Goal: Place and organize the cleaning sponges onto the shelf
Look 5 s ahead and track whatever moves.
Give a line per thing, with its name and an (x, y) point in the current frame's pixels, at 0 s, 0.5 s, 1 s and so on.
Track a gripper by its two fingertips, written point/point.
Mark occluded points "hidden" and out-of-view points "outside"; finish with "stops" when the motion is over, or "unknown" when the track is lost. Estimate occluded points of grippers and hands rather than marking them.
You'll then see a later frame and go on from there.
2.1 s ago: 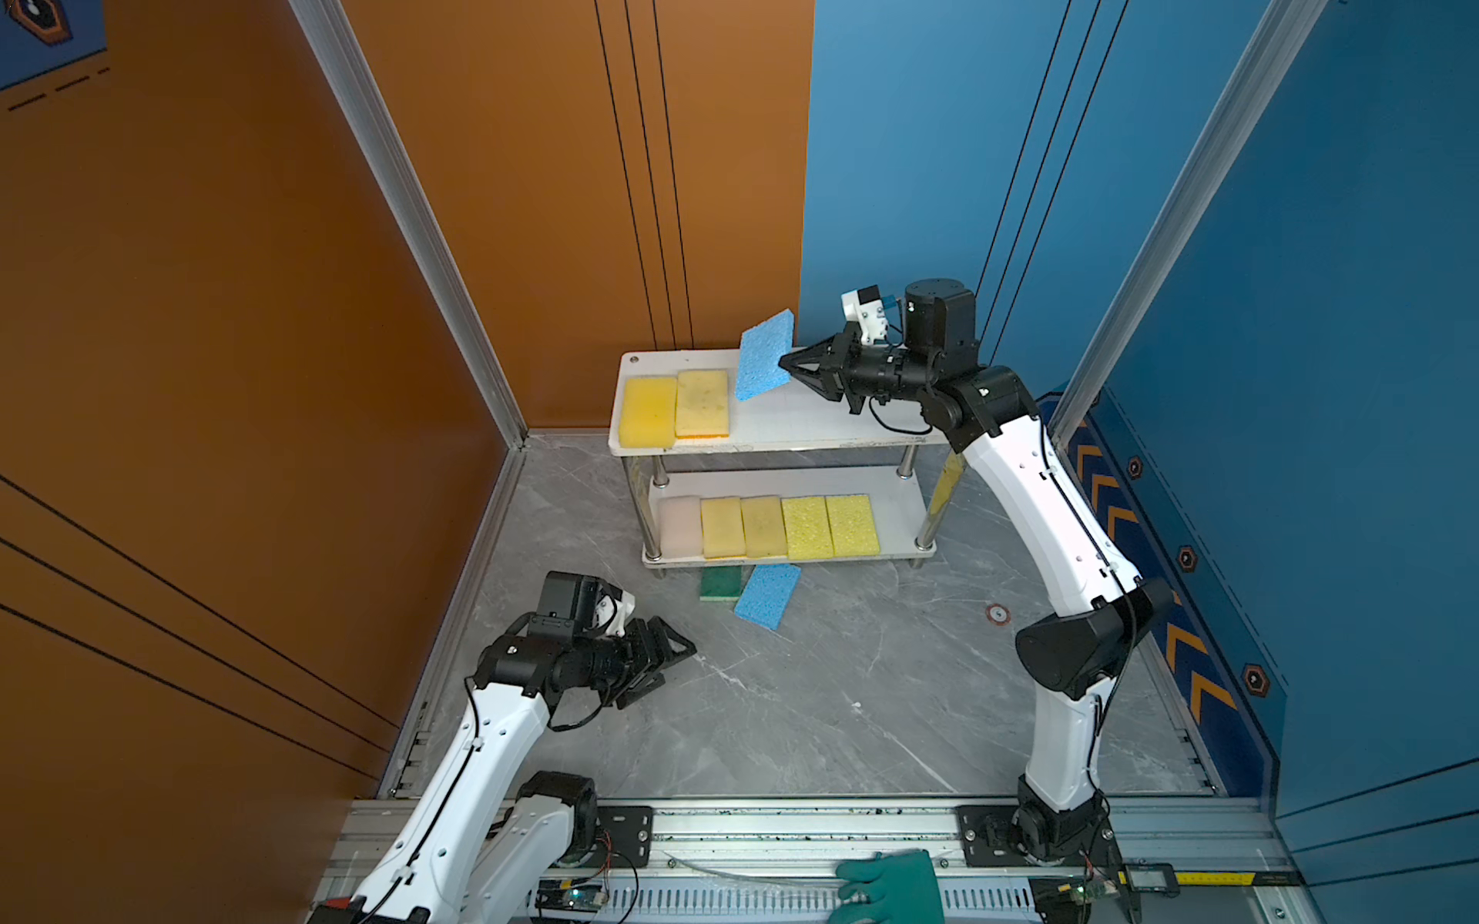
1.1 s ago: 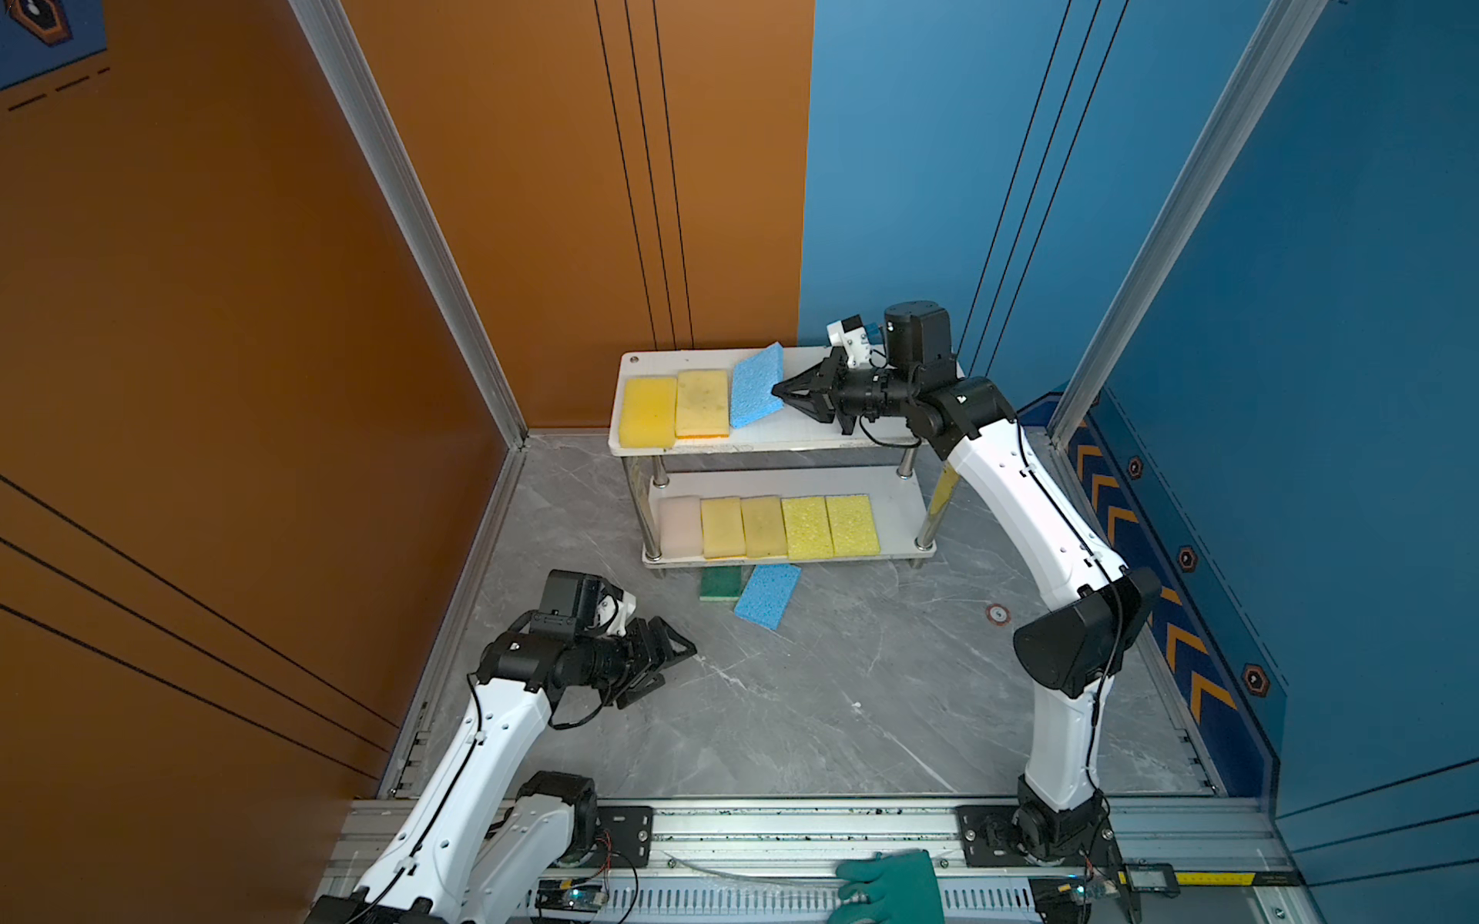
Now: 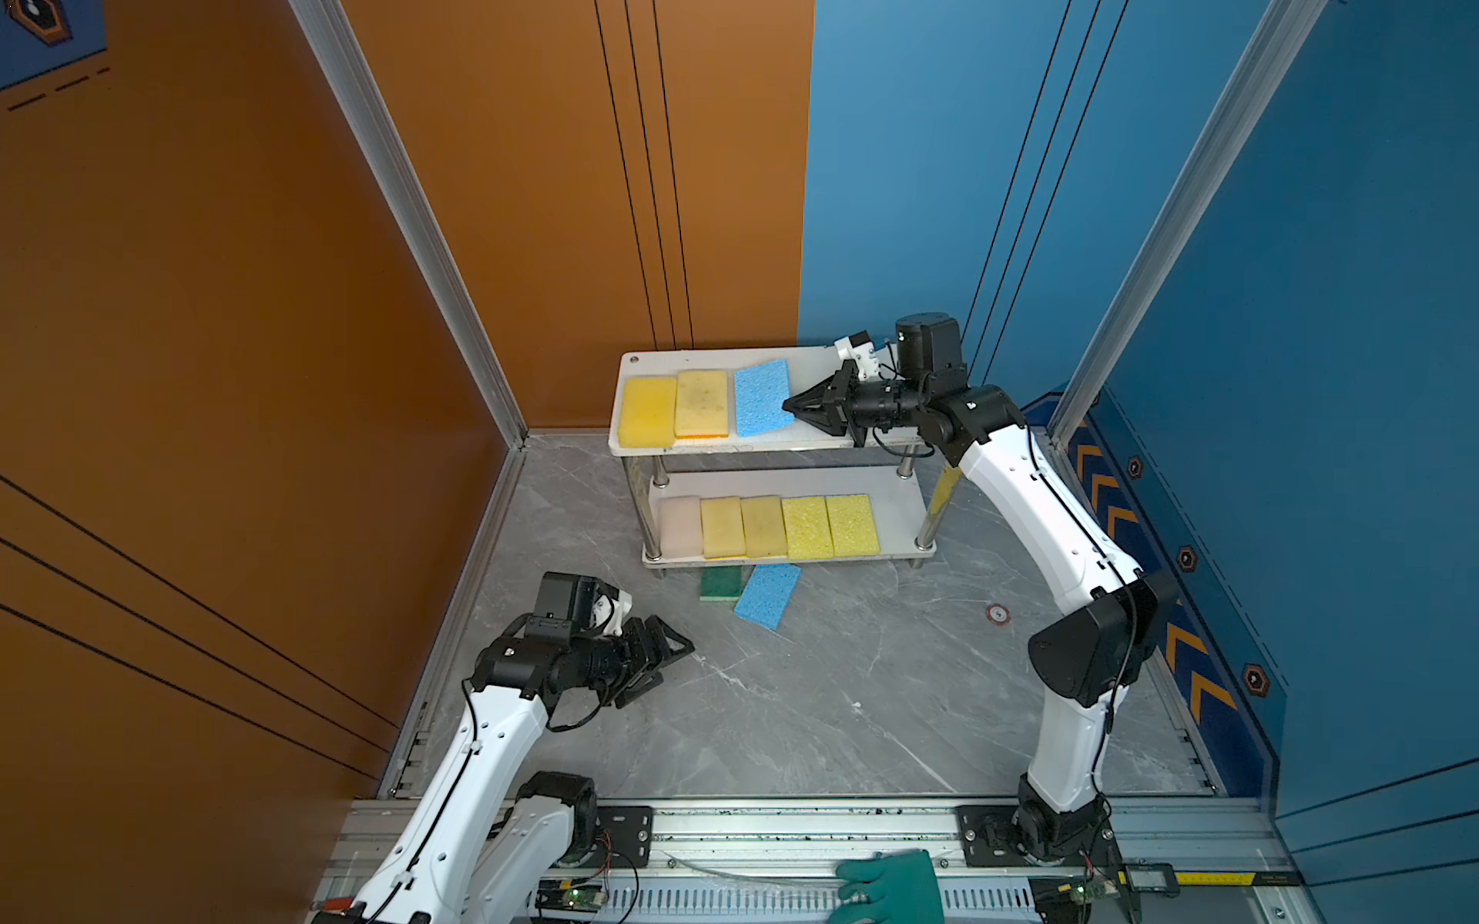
robot's right gripper: (785, 405)/(786, 407) (777, 408)/(780, 414) (775, 404)/(785, 423) (775, 406)/(794, 427) (761, 401)/(782, 420) (780, 408)/(812, 420) (778, 448)/(815, 449) (823, 602)/(864, 604) (807, 608)/(848, 617) (790, 622)/(827, 635) (763, 615)/(796, 626)

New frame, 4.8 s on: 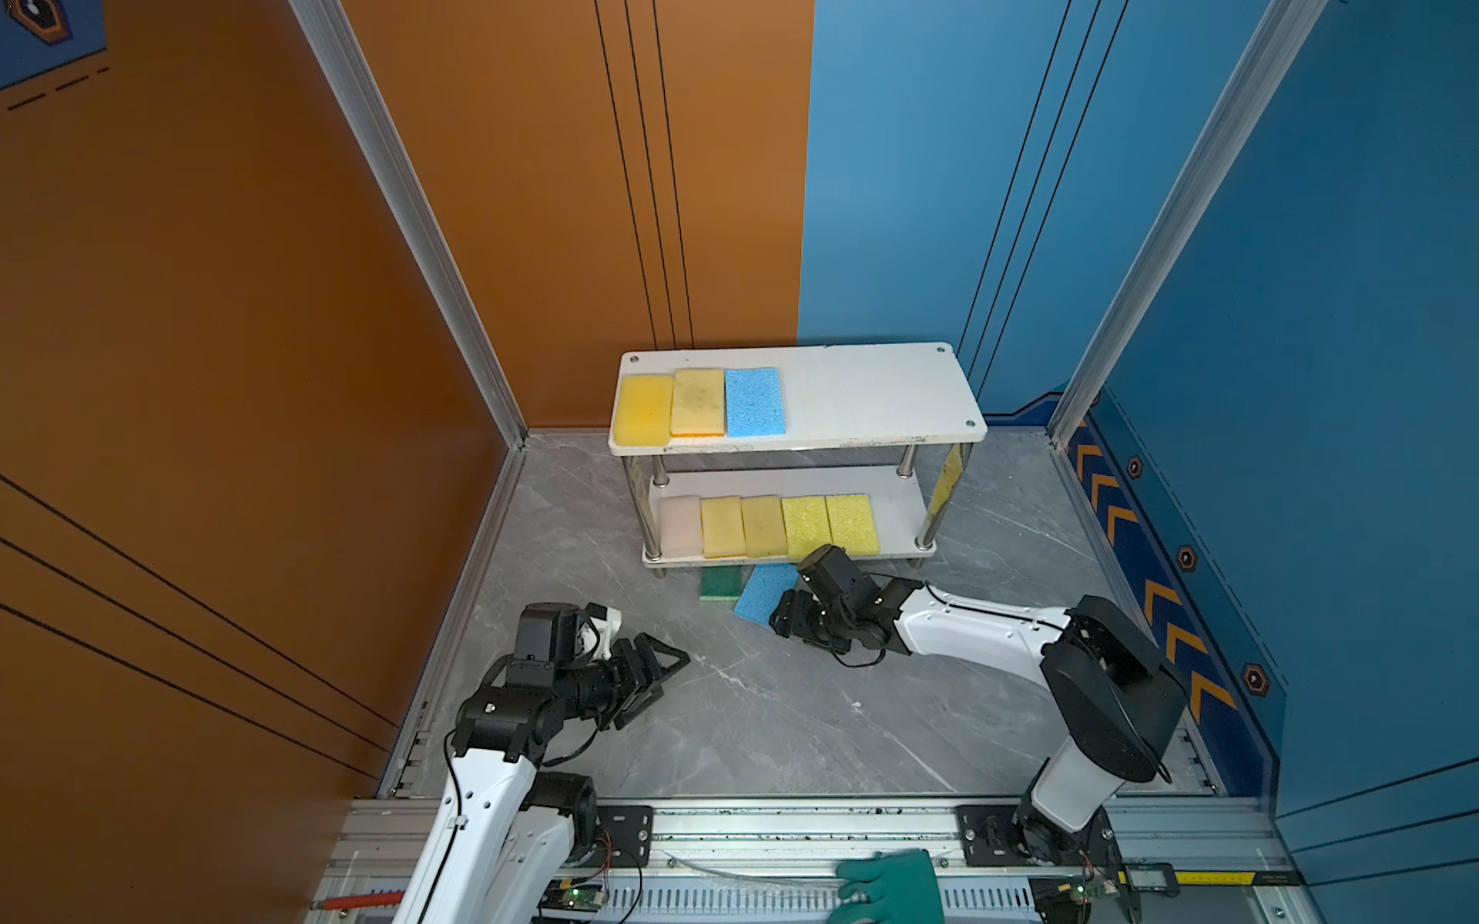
blue sponge: (767, 594) (767, 594) (766, 594) (766, 595) (766, 599) (773, 611) (783, 620) (800, 631) (820, 644) (840, 656) (816, 651)
robot's left gripper: (663, 689)/(688, 658) (661, 694)/(687, 665) (660, 700)/(687, 670) (659, 703)/(685, 673) (658, 702)/(684, 672) (658, 702)/(684, 672) (658, 699)/(683, 667) (652, 710)/(678, 674) (658, 707)/(687, 674) (731, 653)/(760, 632) (766, 627)/(788, 607)
robot's right gripper: (772, 621)/(808, 633) (767, 611)/(791, 620) (766, 608)/(780, 613) (774, 612)/(777, 613) (778, 615)/(779, 616) (788, 631)/(789, 631) (799, 641)/(801, 641) (856, 638)/(858, 639) (898, 651)/(899, 651) (871, 681)/(873, 681) (834, 670)/(835, 670)

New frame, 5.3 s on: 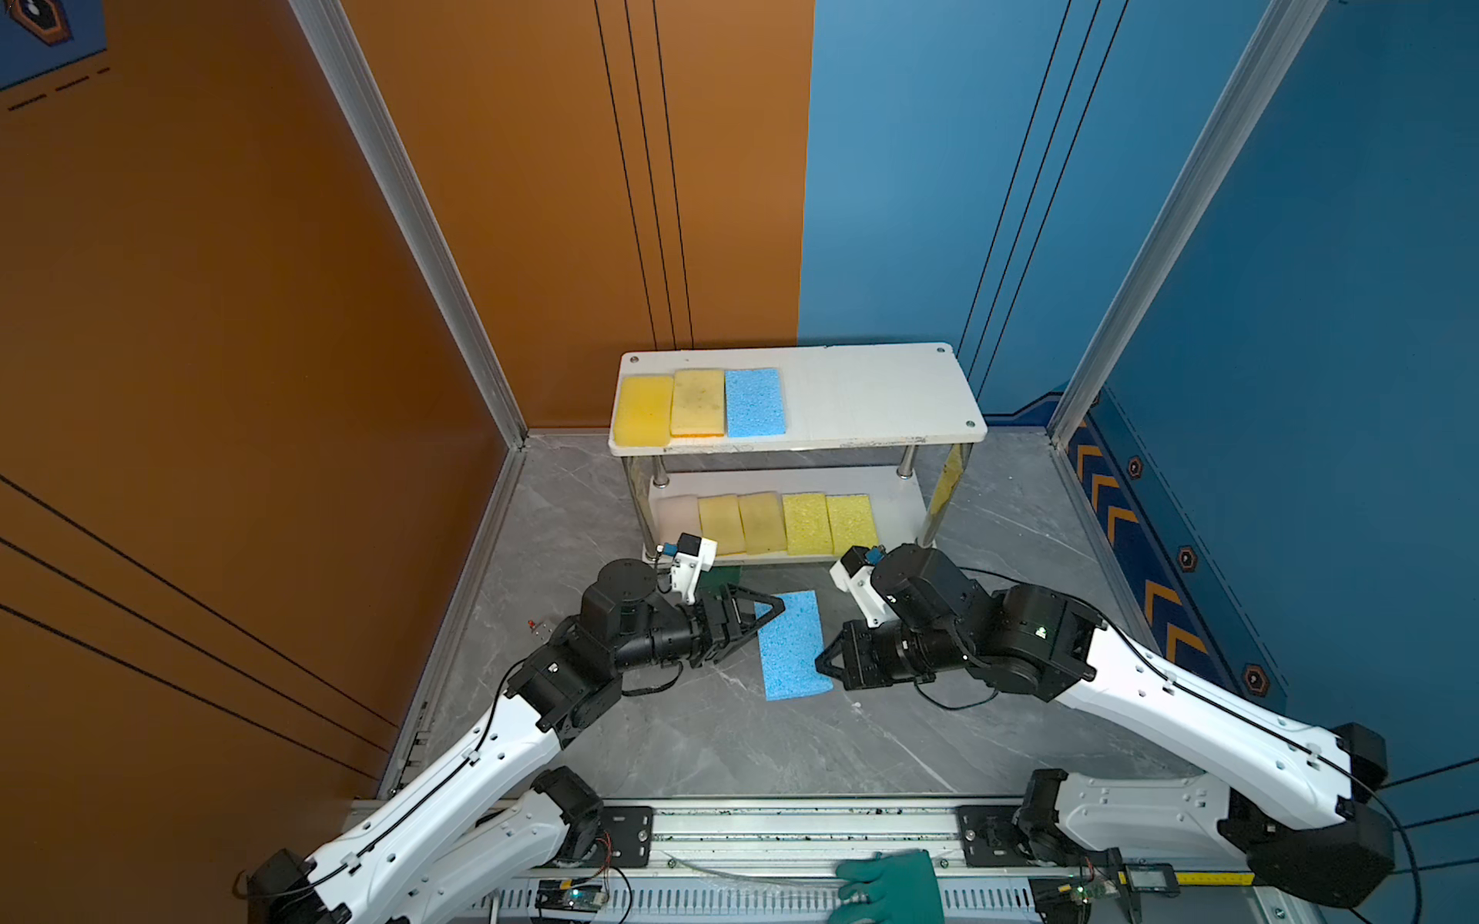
blue sponge: (793, 644) (788, 629) (792, 607) (785, 565) (781, 555) (779, 557) (786, 546) (855, 443) (851, 403) (856, 381) (843, 376)
robot's left gripper: (767, 622)/(783, 606) (779, 615)/(784, 611) (782, 590)/(785, 586) (773, 549)/(774, 544) (771, 539)/(771, 534) (766, 539)/(766, 535) (760, 541)/(762, 523) (794, 486)/(803, 459) (800, 492)/(817, 463) (804, 555)/(828, 532) (739, 644)/(764, 625)
robot's right gripper: (818, 666)/(819, 666) (812, 655)/(814, 655) (812, 617)/(843, 622) (809, 579)/(829, 592) (800, 590)/(811, 600) (804, 586)/(811, 593) (809, 585)/(812, 587) (884, 472)/(885, 474) (876, 427)/(877, 429) (870, 409)/(871, 411) (861, 399)/(862, 401)

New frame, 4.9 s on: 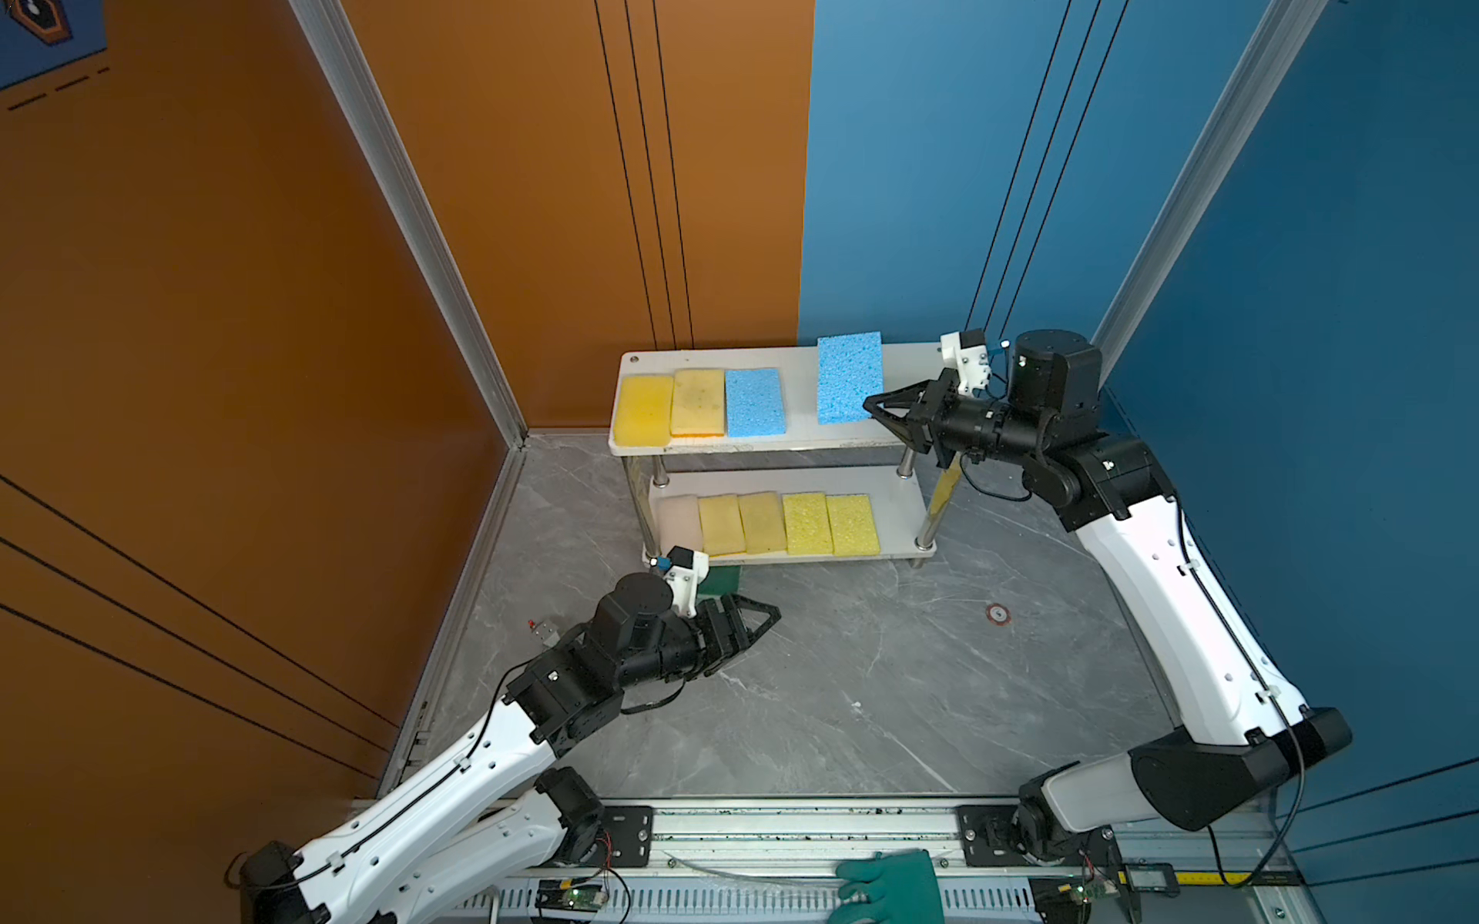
blue sponge: (850, 379) (832, 380) (822, 388) (816, 391) stops
robot's left gripper: (753, 632)/(779, 613) (718, 654)/(741, 633) (712, 661)/(734, 639) (703, 666)/(723, 640) (702, 665)/(721, 639) (701, 666)/(719, 640) (700, 666)/(717, 640) (699, 669)/(715, 642) (698, 668)/(714, 641) (694, 670)/(709, 643) (688, 675)/(702, 648)
robot's right gripper: (867, 404)/(868, 406) (844, 398)/(845, 400) (839, 407)/(840, 409) (837, 406)/(838, 408) (833, 409)/(834, 411) (828, 411)/(830, 413) (826, 409)/(830, 416) (825, 399)/(838, 421) (828, 408)/(849, 429) (819, 412)/(845, 426) (813, 410)/(844, 420)

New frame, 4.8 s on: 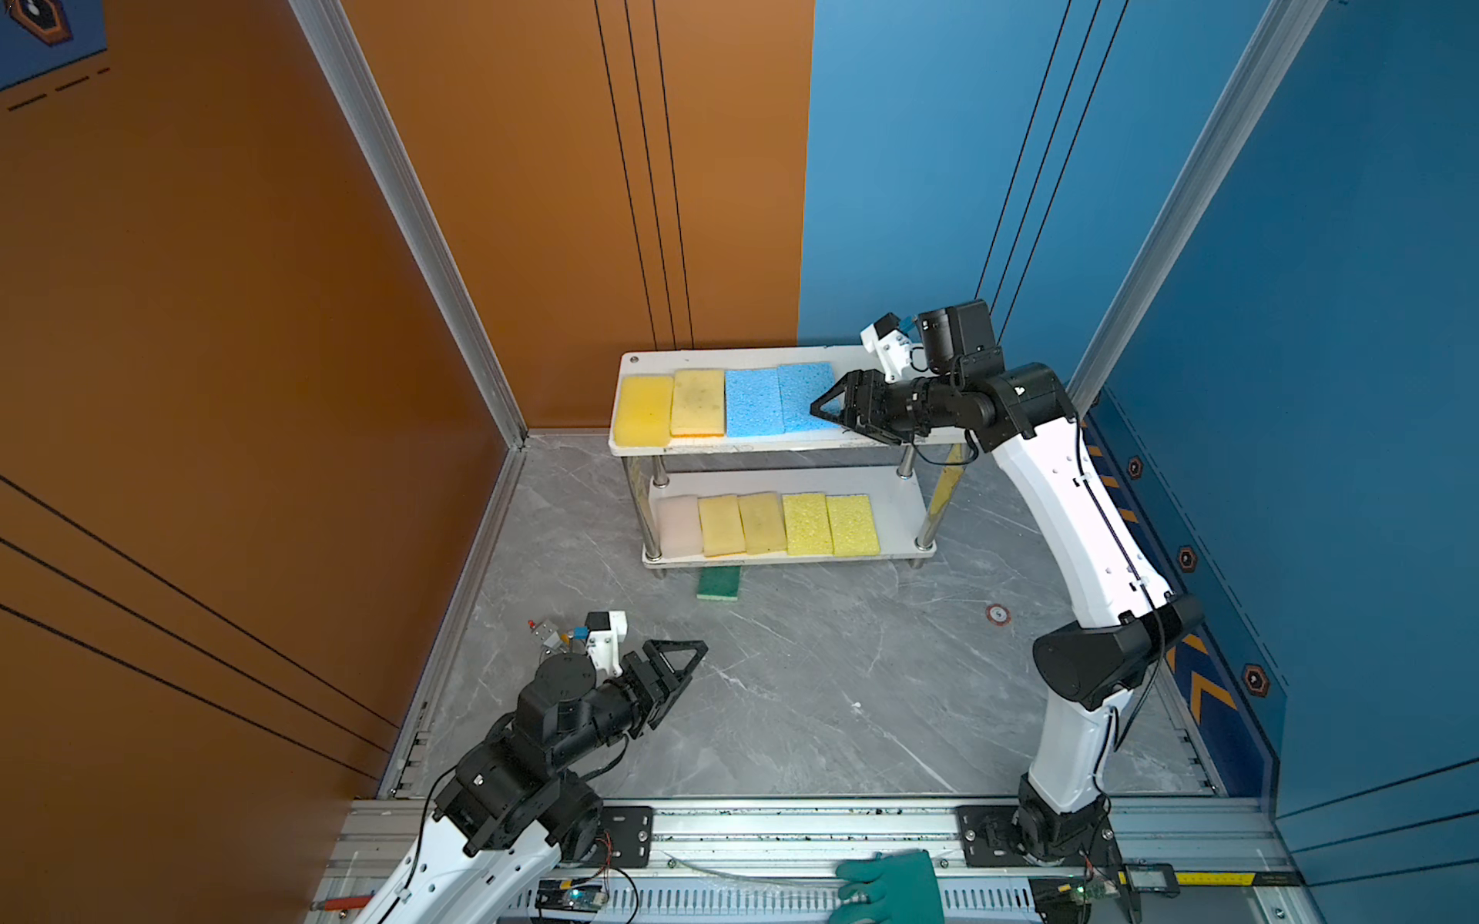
robot's left gripper: (690, 673)/(705, 646) (687, 677)/(701, 649) (683, 674)/(701, 647) (681, 669)/(703, 643) (669, 682)/(693, 654) (663, 703)/(691, 669) (663, 719)/(698, 679) (663, 700)/(692, 659) (650, 716)/(677, 675) stops
robot's right gripper: (813, 410)/(841, 422) (803, 424)/(854, 424) (827, 421)/(883, 417) (916, 480)/(967, 485) (915, 569)/(952, 593) (869, 638)/(909, 665) (833, 657)/(875, 684) (752, 619)/(790, 628) (721, 608)/(753, 611) (719, 595)/(749, 598) (722, 586)/(748, 591)

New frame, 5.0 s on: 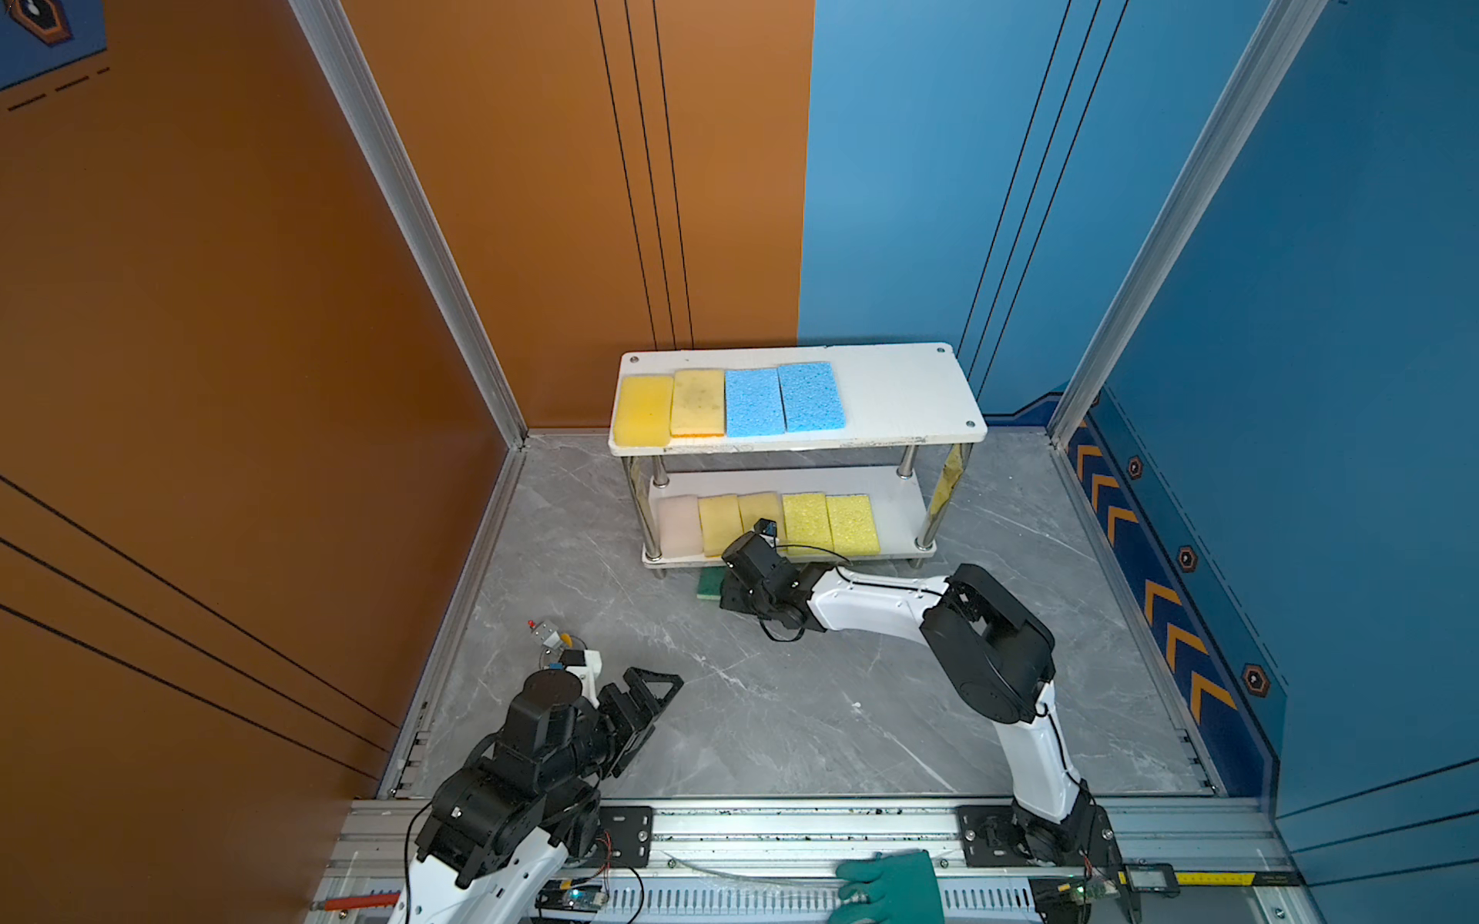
green scouring sponge: (719, 575) (725, 582) (741, 599) (761, 615) (801, 620) (833, 586) (816, 593) (799, 600) (785, 605) stops
robot's left gripper: (653, 724)/(681, 681) (651, 724)/(678, 681) (651, 724)/(679, 681) (652, 712)/(682, 671) (673, 686)/(700, 649) (733, 609)/(754, 582) (762, 601)/(781, 582) (760, 605)/(774, 592) stops
robot's right gripper: (722, 586)/(748, 591) (727, 587)/(737, 588) (750, 600)/(752, 600) (781, 632)/(783, 633) (828, 642)/(829, 642) (871, 597)/(872, 597) (858, 587)/(859, 588) (840, 613)/(841, 613) (825, 621)/(826, 622) stops

